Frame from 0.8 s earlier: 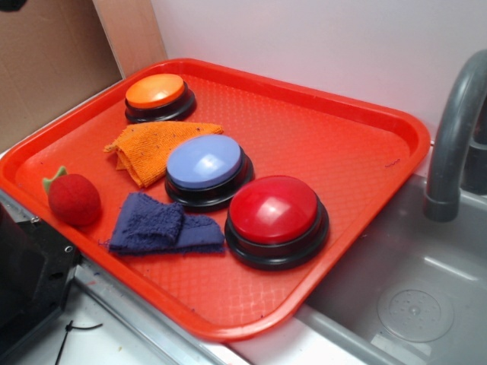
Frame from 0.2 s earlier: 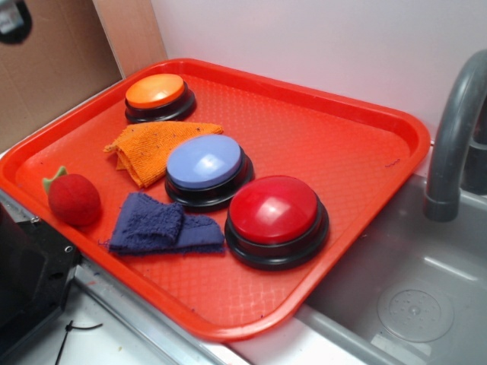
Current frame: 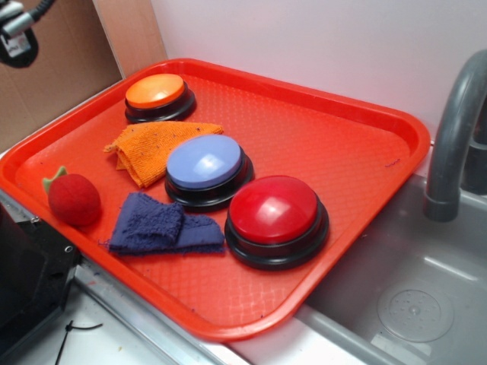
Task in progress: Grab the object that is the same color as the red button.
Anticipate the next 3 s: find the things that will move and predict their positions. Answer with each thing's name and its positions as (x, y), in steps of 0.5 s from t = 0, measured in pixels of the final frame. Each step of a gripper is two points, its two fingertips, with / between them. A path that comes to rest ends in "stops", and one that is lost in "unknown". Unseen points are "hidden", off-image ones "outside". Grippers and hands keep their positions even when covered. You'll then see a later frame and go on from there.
red plush fruit with green leaves: (73, 198) (73, 198) (73, 198) (77, 202) (80, 204) (74, 198) (54, 174)
robot's right gripper: outside/(26, 51) (0, 94)/(35, 110) (18, 127)/(51, 146) (58, 174)/(88, 196) (72, 196)/(99, 215) (66, 198)/(89, 212) (43, 142)/(69, 152)

